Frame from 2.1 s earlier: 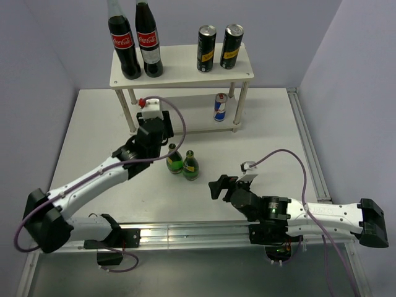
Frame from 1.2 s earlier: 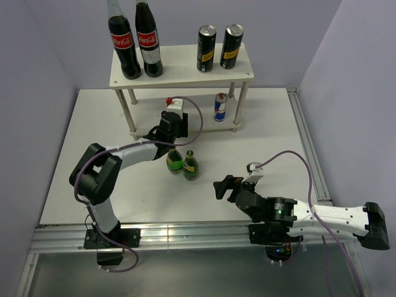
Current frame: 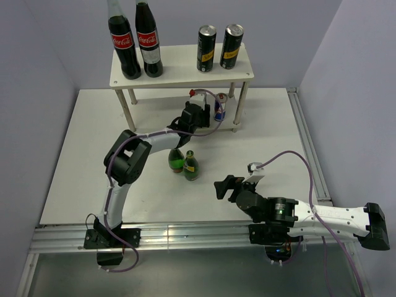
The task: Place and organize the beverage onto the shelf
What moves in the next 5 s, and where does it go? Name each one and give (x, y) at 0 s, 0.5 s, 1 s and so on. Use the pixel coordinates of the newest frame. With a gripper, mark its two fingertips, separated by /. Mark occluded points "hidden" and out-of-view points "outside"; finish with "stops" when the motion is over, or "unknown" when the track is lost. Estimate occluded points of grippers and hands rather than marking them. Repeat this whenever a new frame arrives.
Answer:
robot's left gripper: (199, 114)/(209, 116) (203, 114)/(214, 116) (204, 114)/(215, 116) (203, 115)/(214, 117) (200, 115)/(217, 119) (195, 118)/(212, 122) (186, 110)/(205, 115) (149, 117)/(170, 118) (153, 172)/(172, 173) (163, 172)/(182, 173) (171, 161)/(190, 163)

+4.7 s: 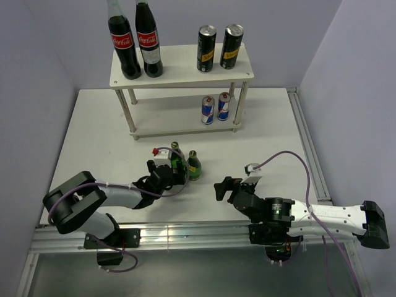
green glass bottle: (178, 158) (179, 157) hidden hidden hidden hidden hidden hidden hidden hidden (147, 108)
green glass bottle: (194, 166) (201, 165) stops
robot's left gripper: (165, 170)/(184, 171) (172, 159)/(191, 160) (173, 149)/(187, 148) (161, 152)/(176, 152) (146, 134)/(162, 131) (141, 124)/(156, 121) (138, 117)/(152, 112) (140, 109)/(154, 104) (138, 107)/(152, 101) (140, 109)/(158, 102) (134, 122)/(153, 116)

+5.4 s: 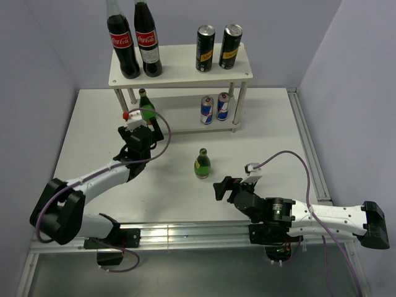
robot's left gripper: (135, 133)/(156, 127) (169, 164)/(187, 171) (181, 174)/(197, 183) (195, 162)/(211, 170) (201, 156)/(214, 162) (174, 152)/(190, 155) (155, 129)/(171, 129) (160, 121)/(175, 120) (159, 113)/(174, 111) (154, 109)/(169, 107) (153, 109)/(172, 106)

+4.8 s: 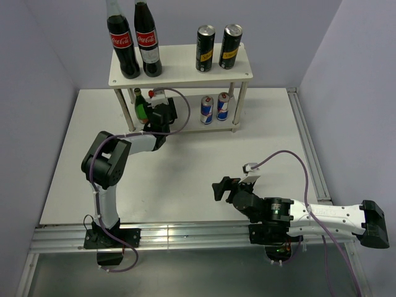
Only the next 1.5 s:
robot's left gripper: (154, 109)/(169, 106) (153, 111)/(172, 107) (155, 124)/(175, 121) (144, 147)/(166, 143)

